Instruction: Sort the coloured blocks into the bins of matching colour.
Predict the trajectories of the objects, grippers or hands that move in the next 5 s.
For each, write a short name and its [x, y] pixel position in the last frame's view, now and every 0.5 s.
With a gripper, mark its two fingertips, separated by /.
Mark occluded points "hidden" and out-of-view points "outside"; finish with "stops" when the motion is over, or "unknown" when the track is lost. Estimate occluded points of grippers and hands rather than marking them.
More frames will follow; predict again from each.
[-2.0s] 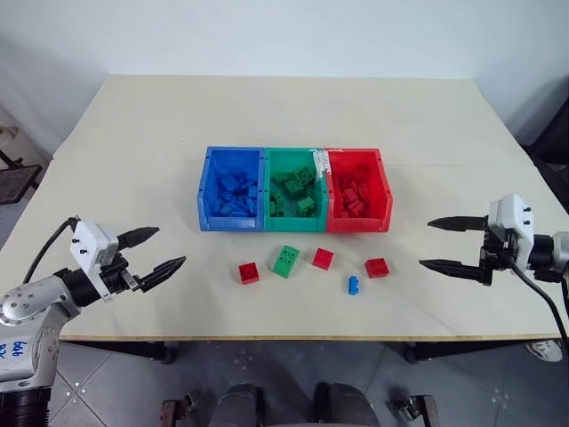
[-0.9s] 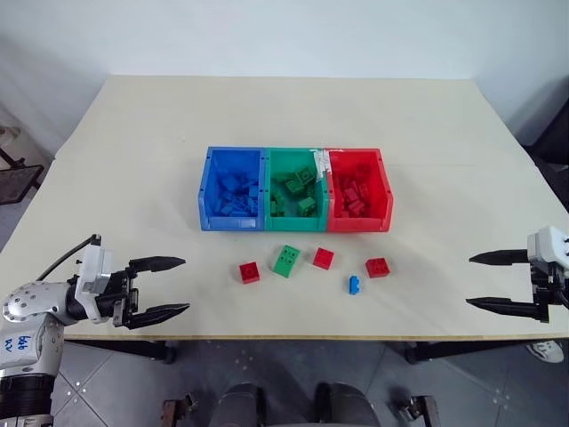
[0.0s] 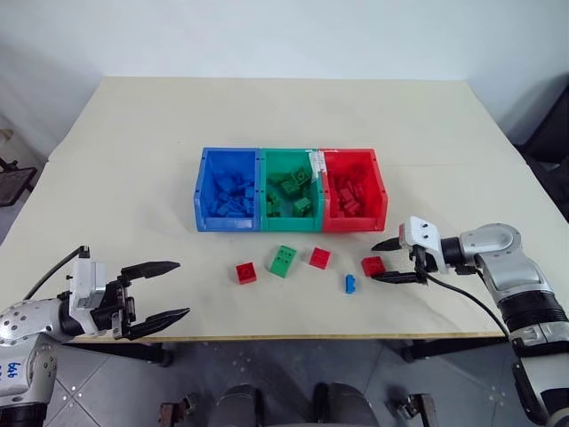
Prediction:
red square block: [373, 266] [376, 222] [363, 201] [366, 204] [366, 204] [366, 204] [364, 204] hidden hidden hidden hidden
small blue block: [350, 284] [350, 284] [352, 284] [355, 285] [355, 285] [355, 285] [351, 283] [337, 216] [254, 183] [212, 203] [209, 210]
left gripper: [180, 265]/[190, 310] [181, 255]/[192, 299] [188, 250]/[200, 292] [184, 246]/[196, 287] [178, 250]/[187, 291] [180, 258]/[186, 301] [178, 261]/[187, 305] [179, 258]/[188, 301] [178, 254]/[189, 296] [172, 251]/[184, 293] [166, 250]/[179, 291]
right gripper: [371, 249]/[371, 277] [380, 215]/[370, 234] [365, 170]/[348, 201] [408, 226]/[403, 263] [424, 258]/[423, 296] [353, 267]/[353, 306] [345, 270]/[346, 293] [337, 206]/[330, 228] [254, 164]/[243, 186] [226, 145]/[211, 178] [301, 171]/[290, 207]

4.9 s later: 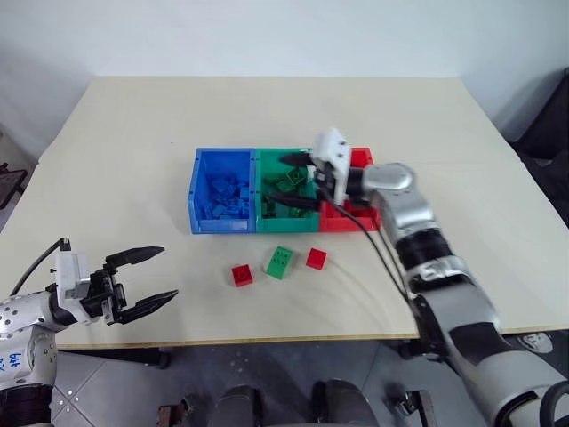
red square block: hidden [359, 204] [359, 204] [361, 204] [362, 204] [362, 204] [362, 204] [362, 204] [367, 204] [373, 205] [374, 206]
small blue block: [209, 210] [210, 210] [210, 210] [212, 209] [212, 209] [213, 209] [214, 208] [214, 208] [218, 207] [222, 206] [224, 205]
red square block: [317, 258] [317, 258] [317, 258] [319, 258] [326, 254] [337, 239] [348, 222] [358, 206] [363, 206] [368, 206] [370, 207]
green rectangular block: [280, 262] [280, 262] [280, 262] [282, 261] [283, 261] [283, 261] [283, 261] [284, 261] [287, 260] [291, 260] [293, 261]
blue plastic bin: [223, 190] [225, 190] [225, 190] [227, 190] [228, 189] [229, 189] [229, 189] [229, 189] [234, 188] [238, 187] [240, 187]
green plastic bin: [286, 190] [288, 190] [288, 190] [290, 190] [291, 189] [292, 189] [292, 189] [293, 189] [297, 189] [302, 189] [304, 189]
red plastic bin: [349, 189] [350, 189] [350, 189] [352, 189] [354, 189] [354, 189] [354, 189] [355, 189] [359, 189] [365, 191] [366, 191]
left gripper: [165, 249]/[179, 291] [166, 252]/[179, 293] [170, 249]/[183, 290] [173, 252]/[187, 294] [174, 254]/[188, 296] [175, 254]/[189, 295] [177, 253]/[191, 295] [178, 252]/[192, 294] [187, 254]/[205, 294] [217, 252]/[237, 289] [248, 248]/[271, 278]
right gripper: [278, 159]/[265, 195] [392, 218]/[389, 253] [391, 241]/[390, 278] [337, 245]/[329, 276] [327, 245]/[319, 264] [356, 242]/[352, 266] [392, 238]/[391, 271] [429, 235]/[430, 277] [414, 235]/[418, 278] [409, 234]/[414, 277] [415, 234]/[419, 279]

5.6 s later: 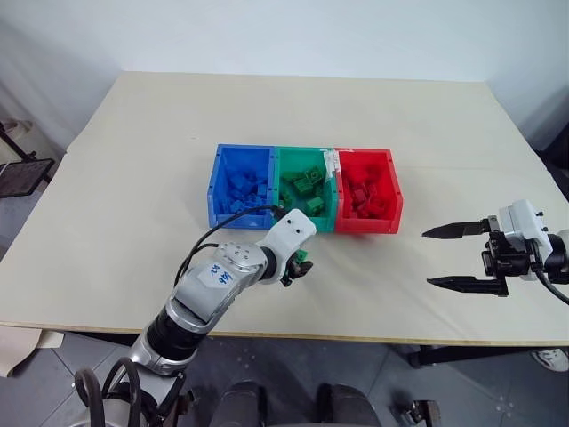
red square block: [376, 206] [378, 207] [381, 207] [383, 207] [383, 207] [386, 201] [391, 184] [388, 190] [388, 190] [382, 189] [379, 189]
small blue block: [226, 205] [228, 204] [230, 204] [232, 204] [232, 204] [234, 197] [236, 181] [237, 189] hidden [231, 190] [231, 191]
red square block: [372, 207] [374, 208] [377, 208] [378, 208] [379, 208] [380, 200] [378, 177] [374, 187] [374, 187] [369, 186] [366, 186]
green rectangular block: [295, 262] [296, 260] [295, 255] [296, 255] [295, 254] [306, 234] [315, 220] [314, 216] [309, 173] [303, 176] [300, 179]
blue plastic bin: [243, 187] [245, 186] [247, 186] [249, 186] [249, 186] [252, 180] [252, 168] [254, 174] [254, 174] [248, 174] [246, 175]
green plastic bin: [306, 189] [308, 189] [310, 189] [311, 189] [311, 189] [313, 184] [315, 172] [314, 177] [313, 178] [309, 177] [306, 178]
red plastic bin: [368, 191] [370, 191] [373, 191] [374, 192] [374, 192] [377, 187] [379, 175] [376, 181] [375, 181] [370, 179] [367, 179]
left gripper: [284, 242]/[313, 264] [286, 239]/[311, 251] [283, 228]/[314, 240] [279, 247]/[313, 261] [282, 252]/[306, 262] [290, 234]/[308, 246] [299, 220]/[316, 231] [299, 216]/[316, 228] [298, 170]/[316, 180] [277, 189]/[310, 206] [235, 245]/[264, 277]
right gripper: [421, 235]/[426, 280] [420, 231]/[424, 276] [419, 227]/[422, 270] [416, 223]/[419, 265] [415, 222]/[419, 264] [425, 221]/[428, 264] [434, 224]/[435, 268] [432, 217]/[433, 260] [429, 218]/[429, 261] [431, 220]/[431, 262] [432, 227]/[437, 271]

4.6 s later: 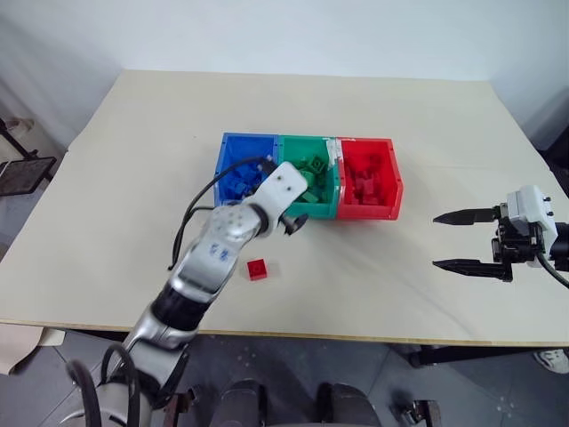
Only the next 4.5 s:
red square block: [257, 270] [257, 270] [257, 270] [258, 270] [263, 269] [289, 250] [343, 185] [369, 164] [368, 179] [368, 191]
left gripper: [272, 197]/[309, 215] [226, 257]/[253, 292] [212, 272]/[236, 310] [253, 251]/[272, 284] [260, 257]/[279, 280] [282, 242]/[301, 256] [338, 177]/[358, 191] [356, 157]/[377, 173] [321, 194]/[341, 220] [279, 232]/[300, 268]
right gripper: [432, 221]/[432, 262] [432, 229]/[438, 273] [426, 229]/[435, 273] [421, 230]/[430, 274] [425, 229]/[433, 274] [432, 226]/[438, 270] [456, 223]/[451, 265] [448, 222]/[438, 262] [440, 218]/[432, 257] [433, 215]/[427, 255]

